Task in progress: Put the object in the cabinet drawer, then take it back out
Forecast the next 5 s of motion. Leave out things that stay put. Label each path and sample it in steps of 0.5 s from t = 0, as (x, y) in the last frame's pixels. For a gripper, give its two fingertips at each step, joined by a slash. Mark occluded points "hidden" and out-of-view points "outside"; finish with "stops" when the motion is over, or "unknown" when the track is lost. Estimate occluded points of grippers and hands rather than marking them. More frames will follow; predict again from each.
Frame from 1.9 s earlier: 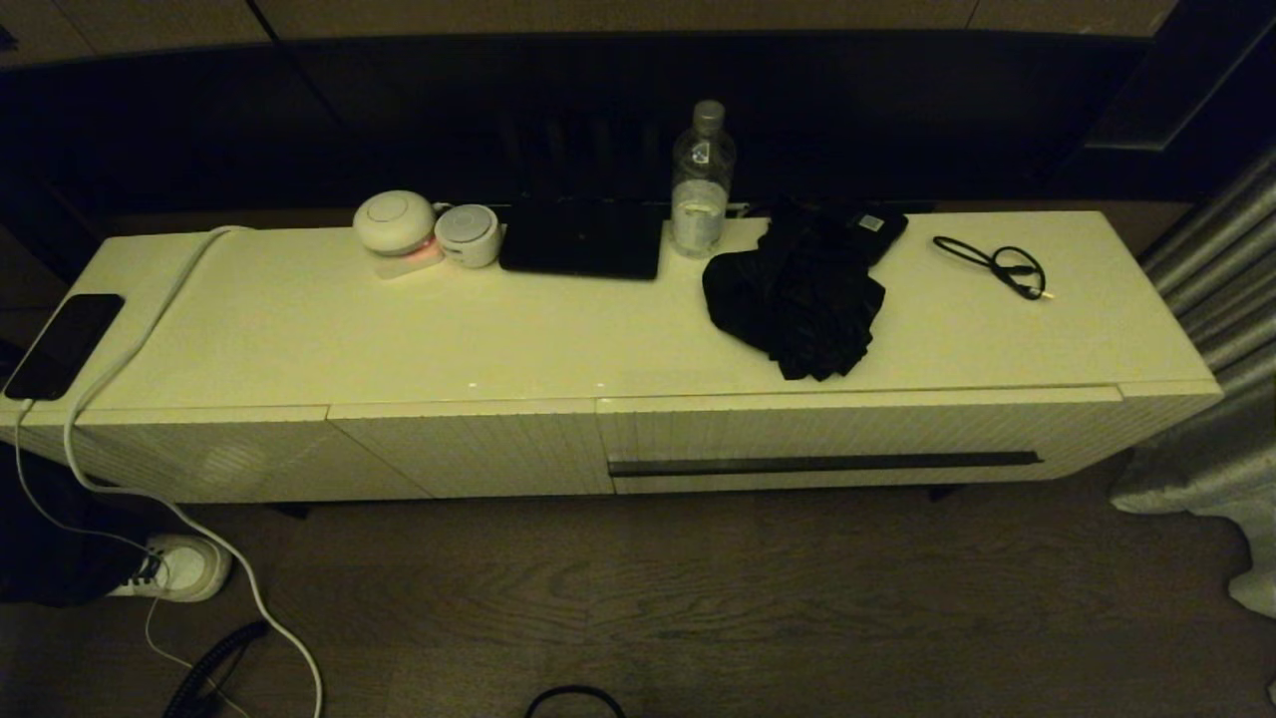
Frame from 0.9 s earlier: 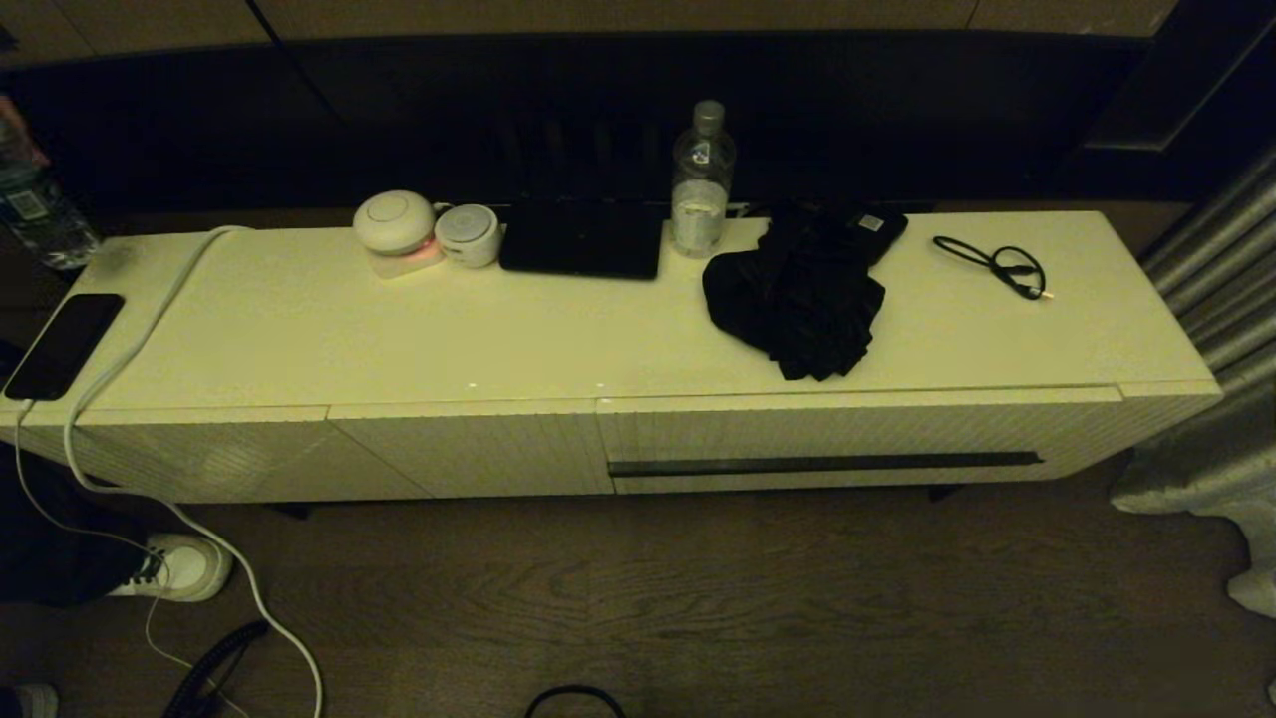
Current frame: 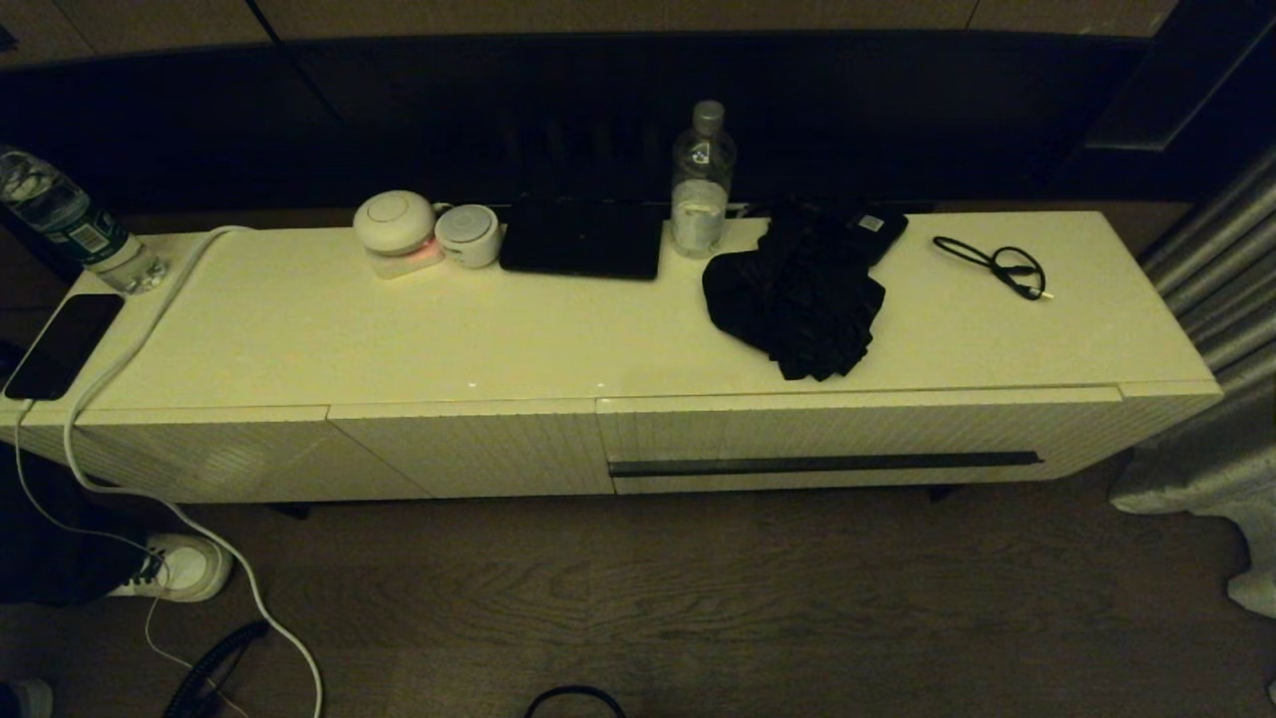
robot's right gripper: outside outside (1048, 489)/(1049, 487) (996, 582)/(997, 580) (951, 560)/(952, 557) (897, 553)/(897, 550) (888, 544)/(887, 542) (896, 578)/(878, 521) (898, 580)/(879, 502) (887, 574)/(879, 491) (874, 562)/(871, 479)

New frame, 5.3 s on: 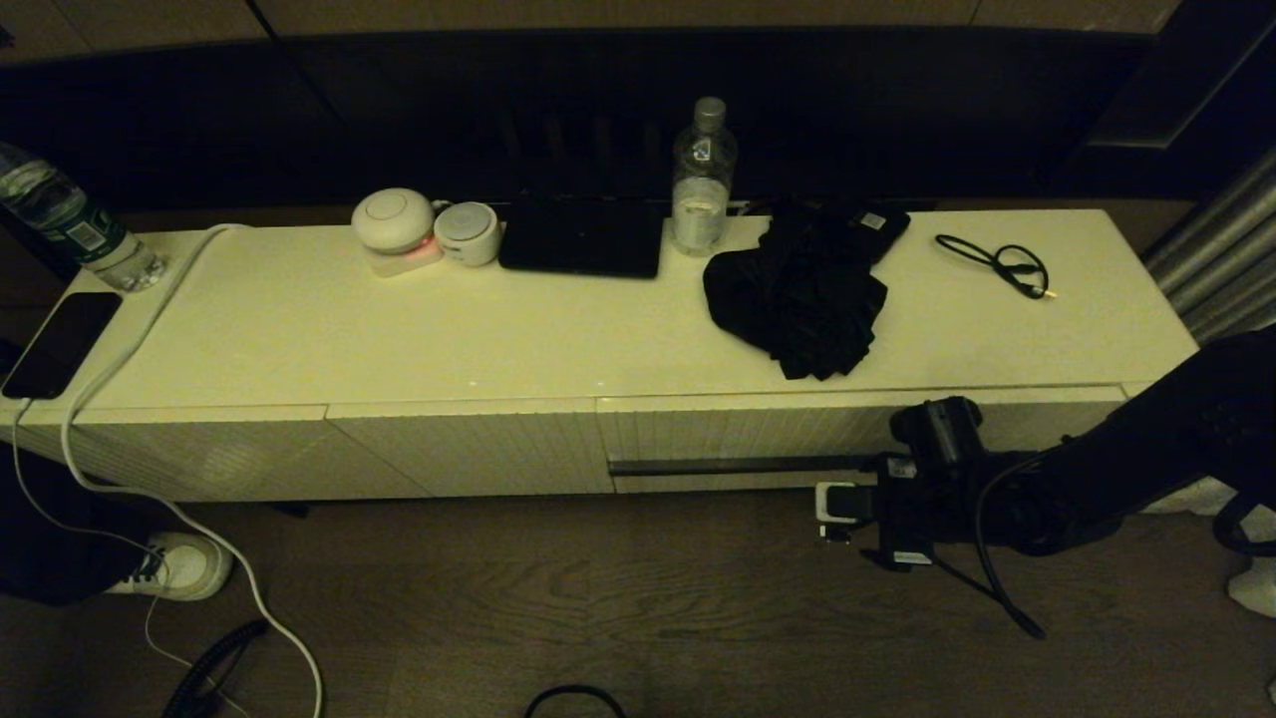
robot's right gripper: (865, 551)/(864, 470) (850, 541)/(851, 463) (853, 552)/(854, 474) (857, 569)/(857, 489) (860, 587)/(858, 505) (837, 558)/(837, 475) (835, 535)/(838, 455) (833, 529)/(837, 452) (834, 542)/(837, 466) (835, 552)/(838, 475) (852, 579)/(847, 497)

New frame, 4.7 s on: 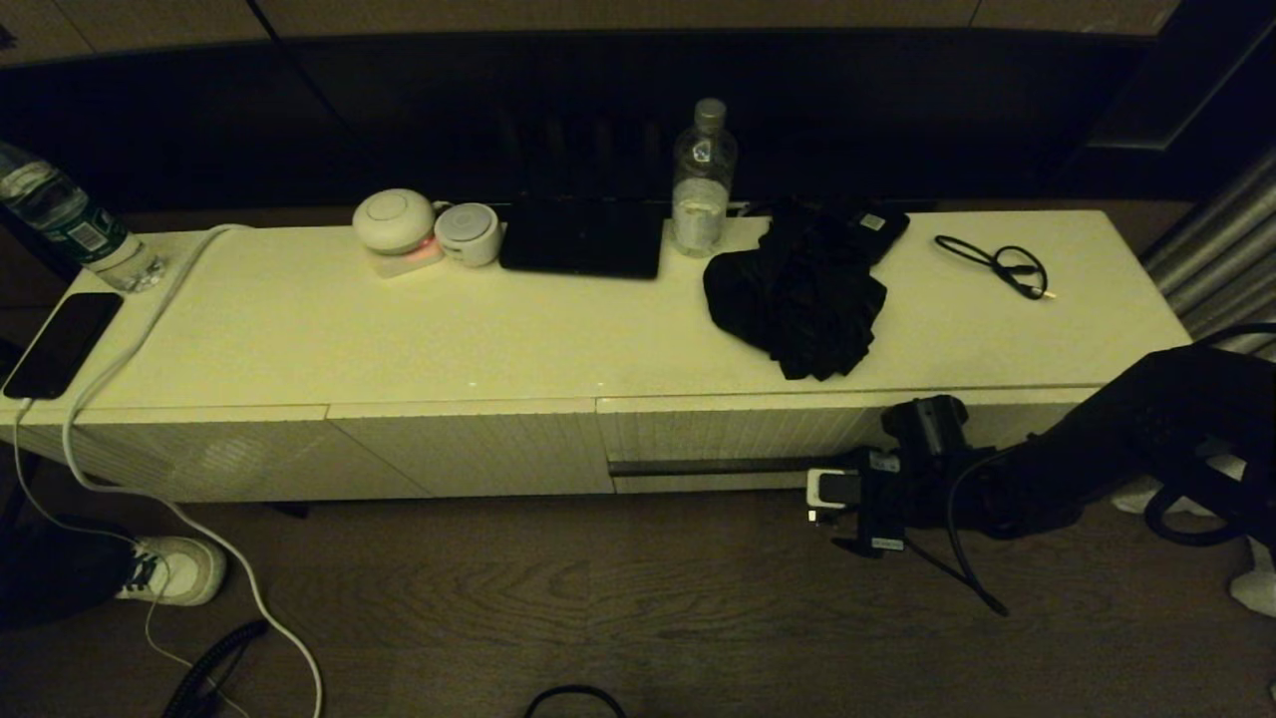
white cabinet drawer: (843, 387) (849, 409) (854, 435) (857, 449) (857, 449) (857, 449) (857, 449) (857, 449) (858, 455) (862, 474) (869, 500)
robot's right gripper: (838, 553)/(839, 476) (855, 588)/(849, 505) (881, 638)/(869, 546) (919, 639)/(908, 544) (1043, 615)/(1041, 606) (984, 523)/(983, 520) (912, 469)/(912, 467) (897, 454)/(897, 453) (904, 490)/(904, 488) (917, 541)/(917, 539) (928, 591)/(928, 588)

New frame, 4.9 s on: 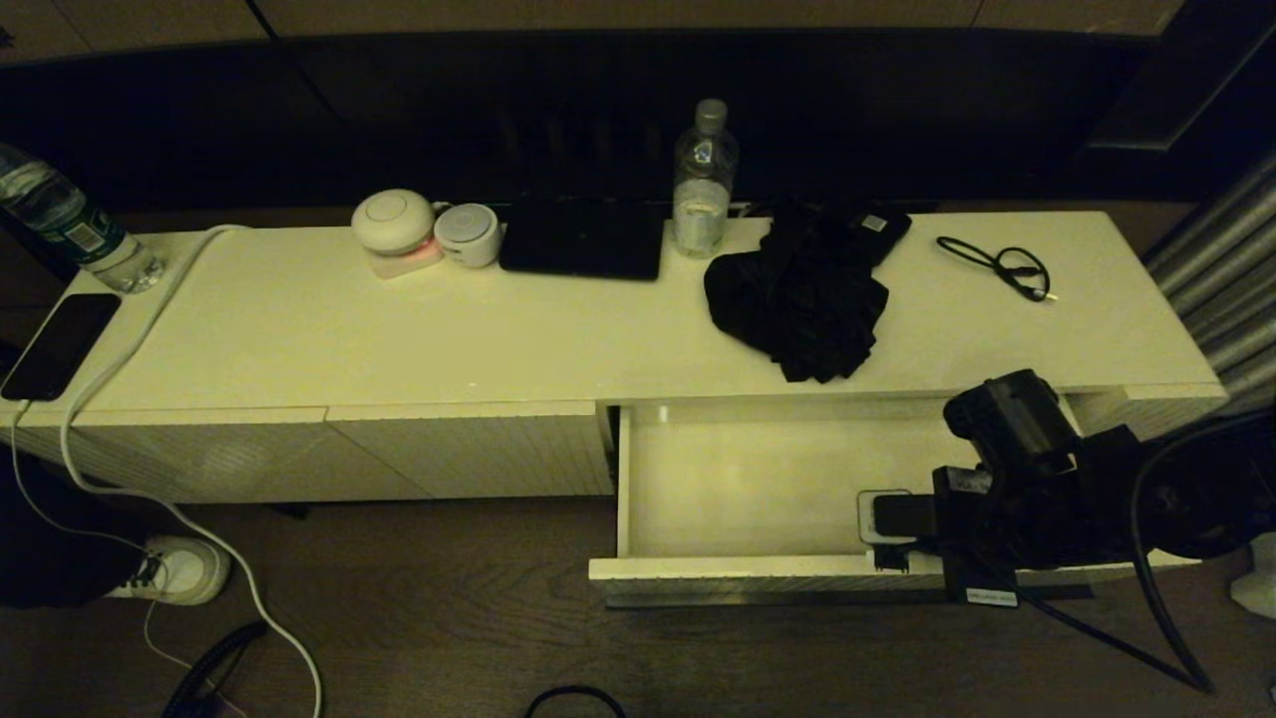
white cabinet drawer: (867, 495) (874, 516) stops
robot's right gripper: (926, 576)/(926, 574) (938, 623)/(938, 621) (957, 619)/(957, 616) (1012, 473)/(1013, 471) (983, 328)/(986, 327) (862, 304)/(865, 304) (816, 330)/(883, 334) (798, 310)/(888, 298) (778, 311)/(869, 294) (782, 318)/(872, 303) (766, 331)/(852, 317)

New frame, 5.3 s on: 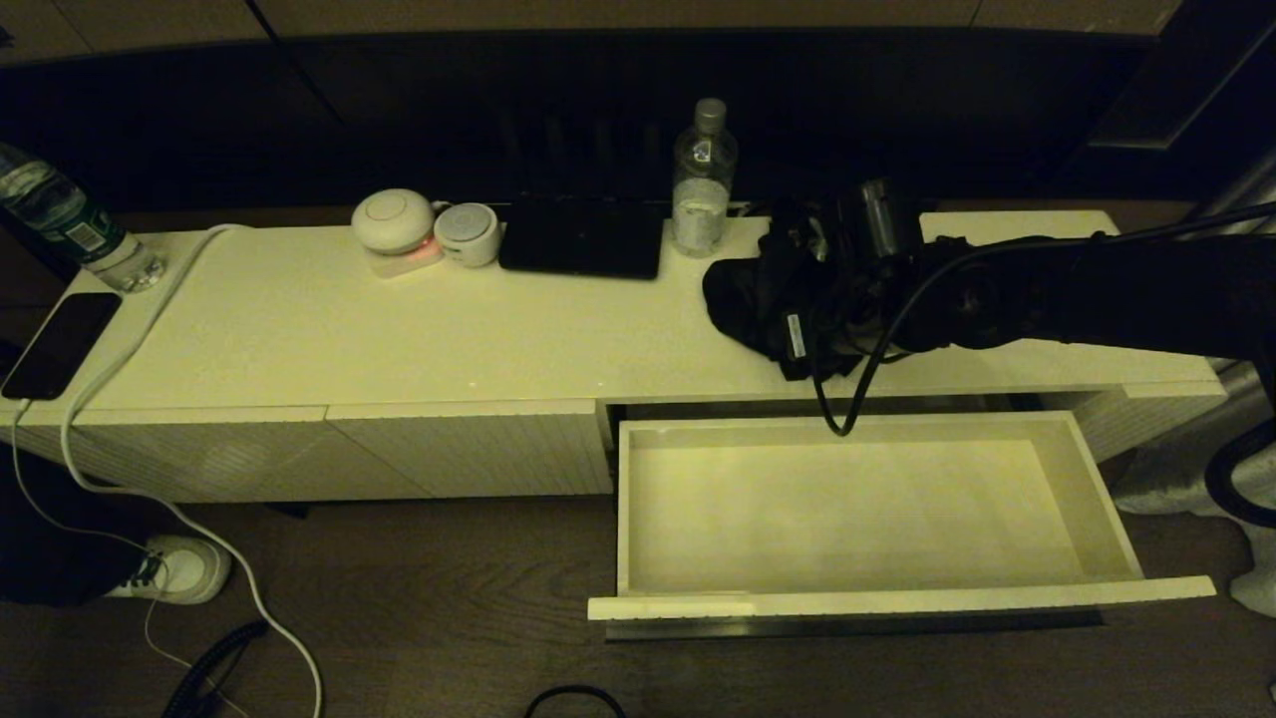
black folding umbrella: (792, 295) (791, 299) (796, 305) (822, 321) (885, 368) (935, 443) (944, 534) (924, 557) (884, 524) (859, 511) (847, 514)
robot's right gripper: (765, 334)/(846, 321) (783, 344)/(820, 337) (788, 353)/(824, 344) (836, 349)/(868, 330) (922, 382)/(950, 350) (985, 472)/(1007, 429) (1004, 557)/(1008, 506) (981, 571)/(980, 524) (936, 538)/(938, 499) (914, 531)/(919, 484) (921, 531)/(934, 453)

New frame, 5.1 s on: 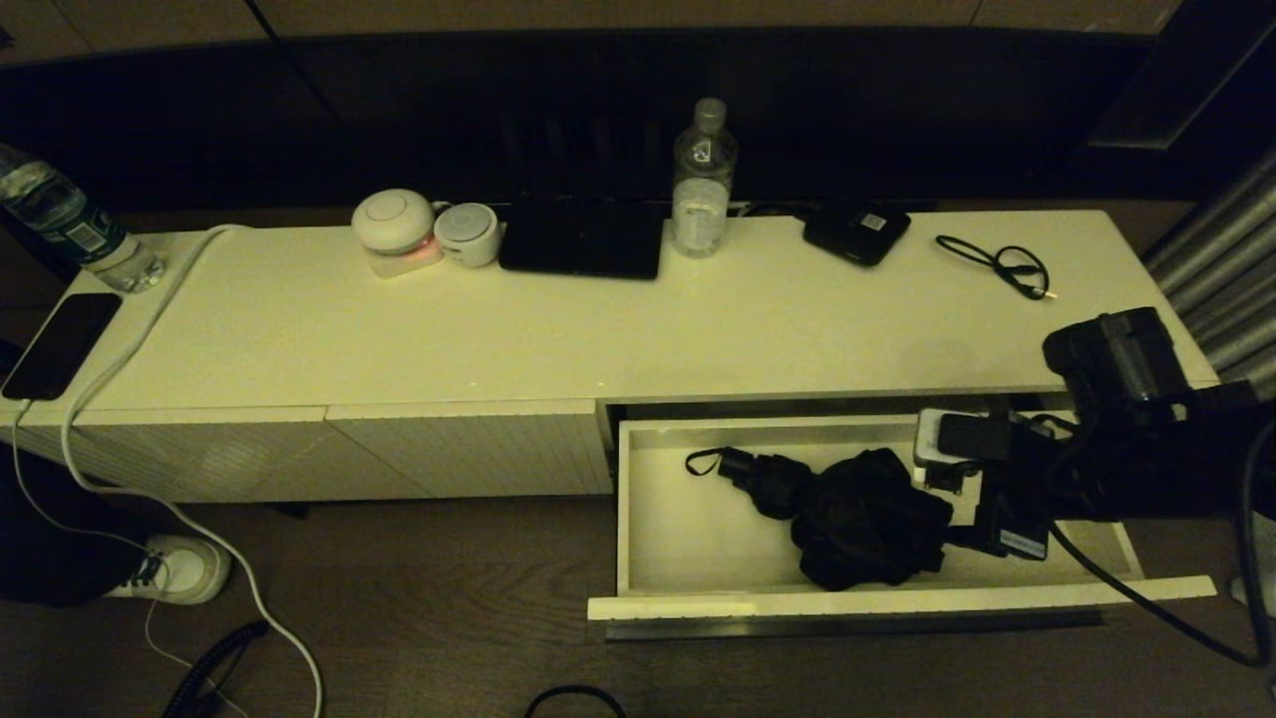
black folding umbrella: (845, 515) (845, 515) (845, 515) (845, 515) (845, 515) (845, 510) (840, 486) (832, 448) (822, 408) (815, 377) hidden
white cabinet drawer: (873, 521) (873, 521) (873, 521) (873, 521) (873, 521) (873, 516) (869, 497) (862, 465) (855, 434) (849, 407) (843, 389)
robot's right gripper: (927, 532)/(940, 449) (1005, 654)/(999, 546) outside (958, 709)/(957, 706) (923, 659)/(923, 656) (906, 626)/(906, 623) (896, 597)/(896, 595) (876, 543)/(876, 541) (860, 498)/(861, 496) (852, 456)/(853, 454) (845, 429)/(846, 427)

